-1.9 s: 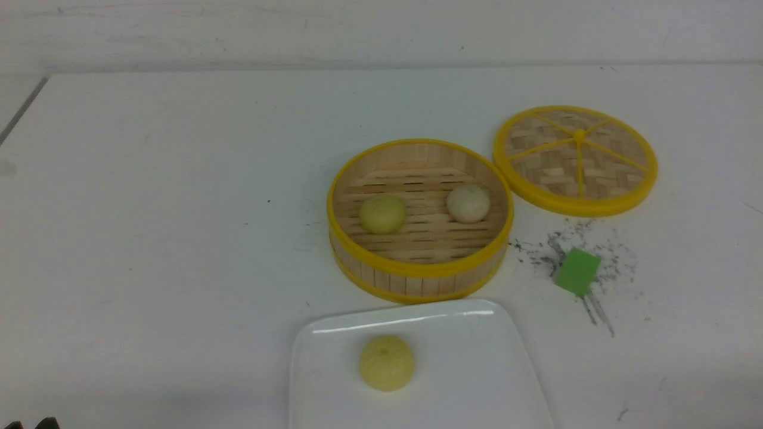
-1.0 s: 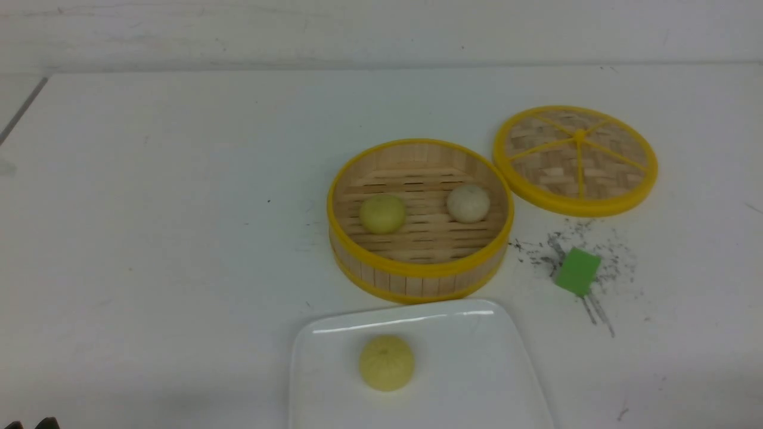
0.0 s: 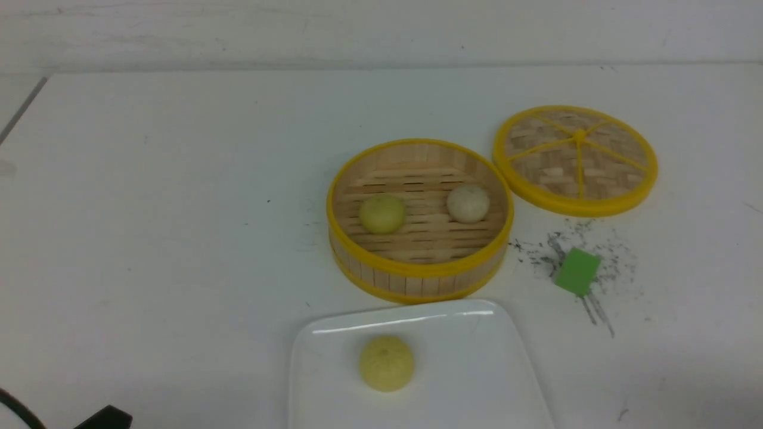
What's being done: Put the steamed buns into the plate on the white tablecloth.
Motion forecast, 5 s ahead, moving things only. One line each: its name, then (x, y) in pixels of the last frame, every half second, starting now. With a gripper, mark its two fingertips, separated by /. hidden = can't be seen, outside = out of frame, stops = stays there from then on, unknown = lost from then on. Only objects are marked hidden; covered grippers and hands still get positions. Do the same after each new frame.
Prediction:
white steamed bun: (469, 203) (469, 203) (469, 203) (469, 203) (469, 203) (469, 203) (475, 185) (480, 291) (469, 349) (461, 379) (461, 379)
robot's left gripper: outside/(118, 420) (106, 421)/(110, 405) outside outside outside outside outside outside outside (159, 363)/(182, 353) (257, 258)/(257, 258)
robot's right gripper: outside outside outside (637, 351)/(641, 352) (526, 237)/(546, 238) (453, 182)/(485, 172) (466, 177)/(468, 177) (478, 231)/(480, 230) (438, 352)/(459, 337) (588, 257)/(593, 254) outside

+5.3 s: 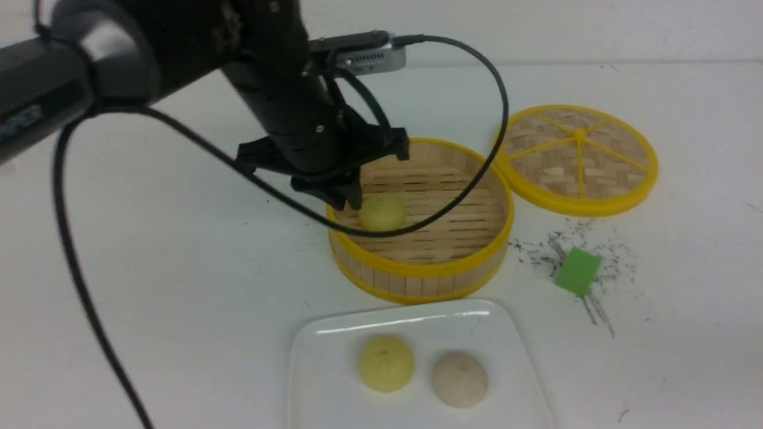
yellow steamed bun: (383, 214) (381, 216) (380, 210) (346, 162) hidden hidden hidden hidden hidden hidden hidden
robot's left gripper: (346, 201)/(359, 201) (365, 211)/(402, 211) (383, 223)/(387, 224) (341, 107)/(344, 107) (317, 371)/(320, 371) outside outside (410, 359)/(447, 373) (429, 360)/(430, 360) (428, 359)/(428, 359) (422, 365)/(423, 365)
robot's right gripper: outside outside outside outside outside (762, 367)/outside outside outside outside outside outside

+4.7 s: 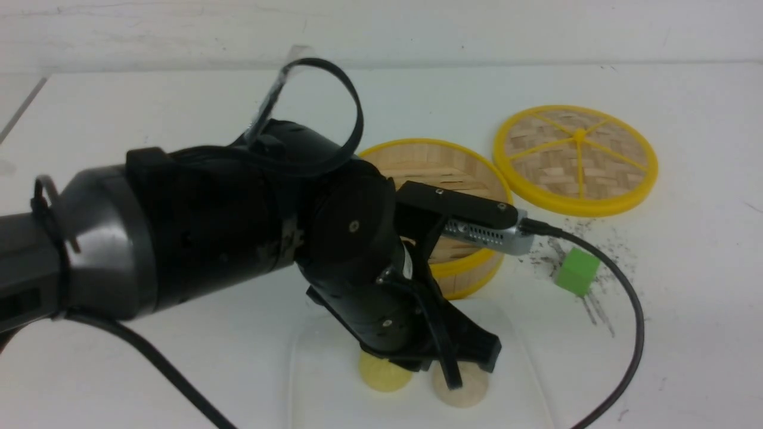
robot's left gripper: (427, 359)/(428, 360) (422, 365)/(424, 365) (420, 360)/(423, 361) (290, 291)/(294, 293) (167, 409)/(171, 411) outside outside (149, 409)/(155, 411) (30, 304)/(38, 305) outside (306, 329)/(307, 330)

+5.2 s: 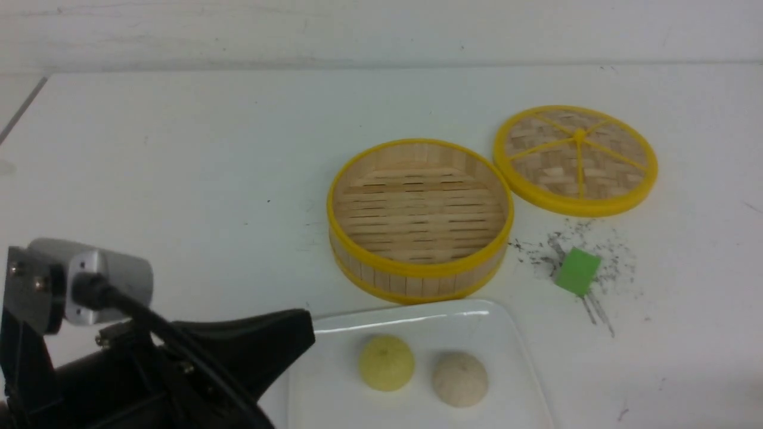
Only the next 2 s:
robot's left gripper: (305, 329)/(307, 330) (152, 339)/(156, 339) outside stops

